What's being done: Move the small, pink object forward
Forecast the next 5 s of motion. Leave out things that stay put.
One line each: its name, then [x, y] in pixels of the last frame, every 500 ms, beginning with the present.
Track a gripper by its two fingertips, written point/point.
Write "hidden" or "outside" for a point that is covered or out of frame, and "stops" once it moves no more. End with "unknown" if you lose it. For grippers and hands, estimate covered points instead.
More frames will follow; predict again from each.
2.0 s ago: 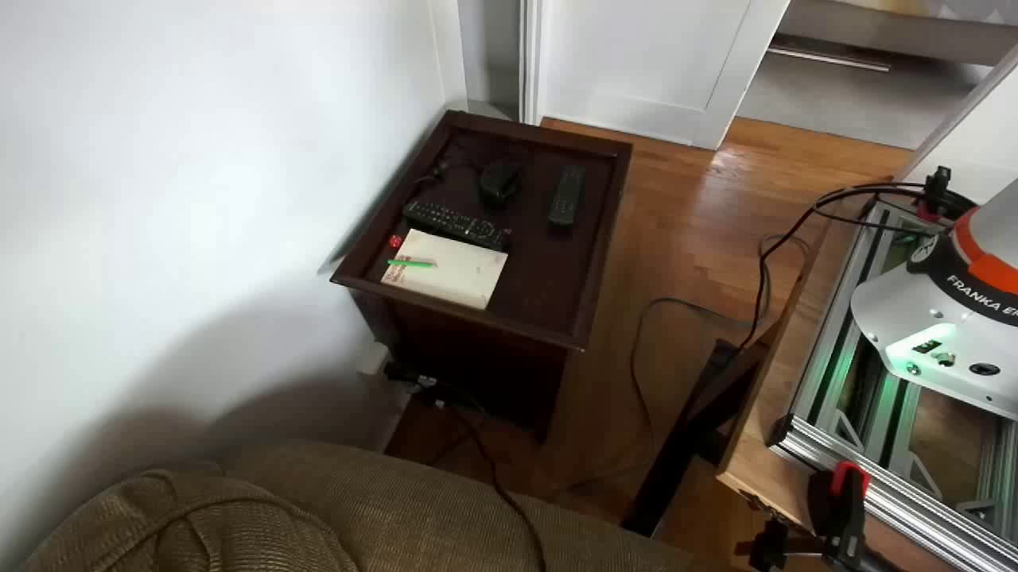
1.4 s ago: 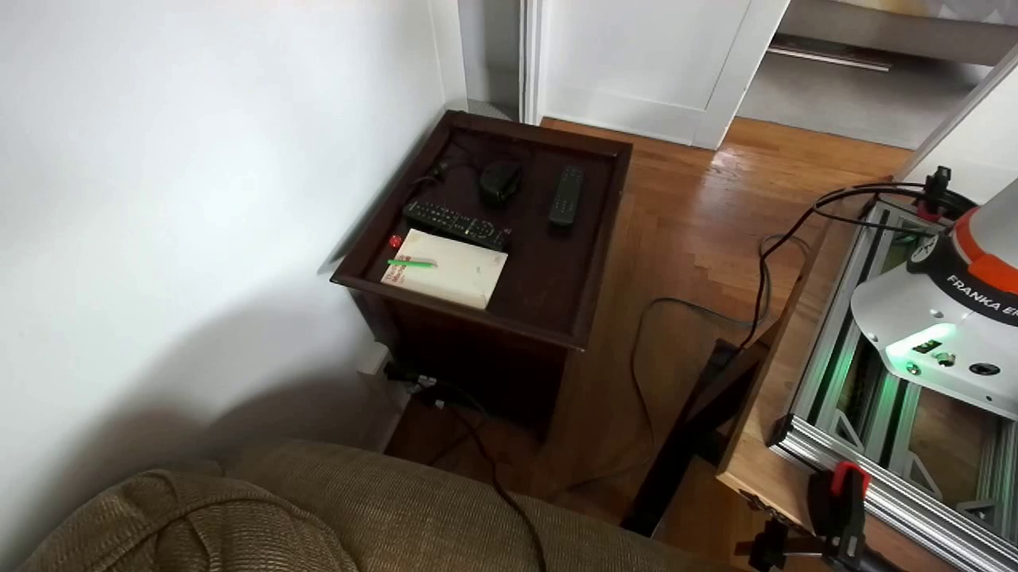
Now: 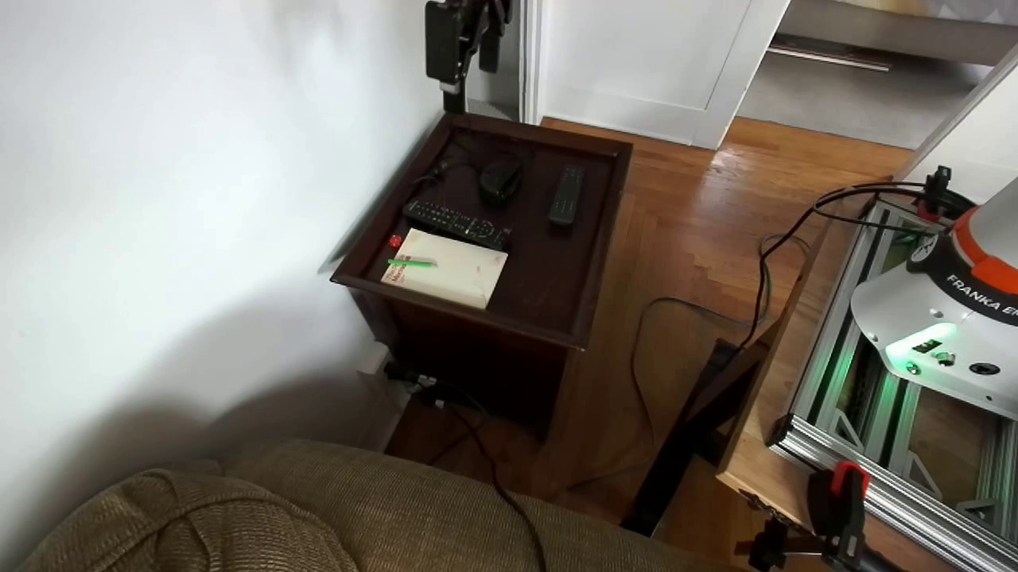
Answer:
gripper: [488, 70]/[459, 109] [422, 126]/[391, 164] [408, 153]/[380, 194] [407, 150]/[378, 191] [406, 149]/[378, 190] [416, 167]/[389, 204] [410, 190]/[384, 225] [397, 203]/[371, 237] [396, 216]/[369, 248] [395, 222]/[371, 250] [390, 232]/[376, 247]

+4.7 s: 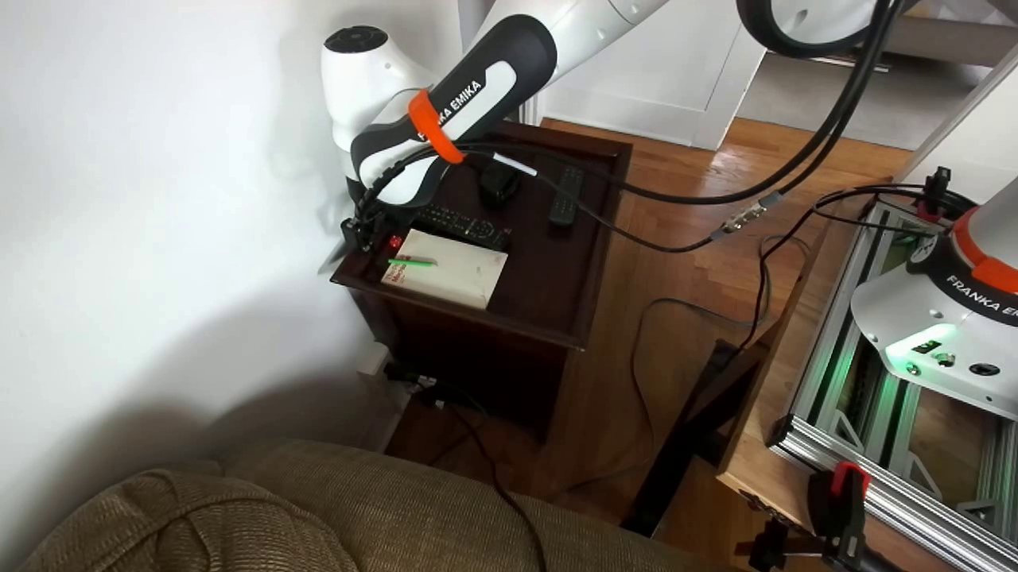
small pink-red die: [394, 241] [394, 241] [394, 243] [394, 240] [401, 217] [443, 191] [496, 179] [545, 154] [562, 137] [556, 188] [548, 300]
gripper: [391, 228]/[371, 250] [395, 228]/[380, 245] [404, 230]/[388, 248] [401, 236]/[393, 245] [394, 215]/[387, 222] [449, 184]/[441, 193] [498, 175]/[489, 184] [553, 148]/[543, 158] [570, 125]/[559, 135] [570, 124]/[551, 140] [572, 110]/[528, 144]

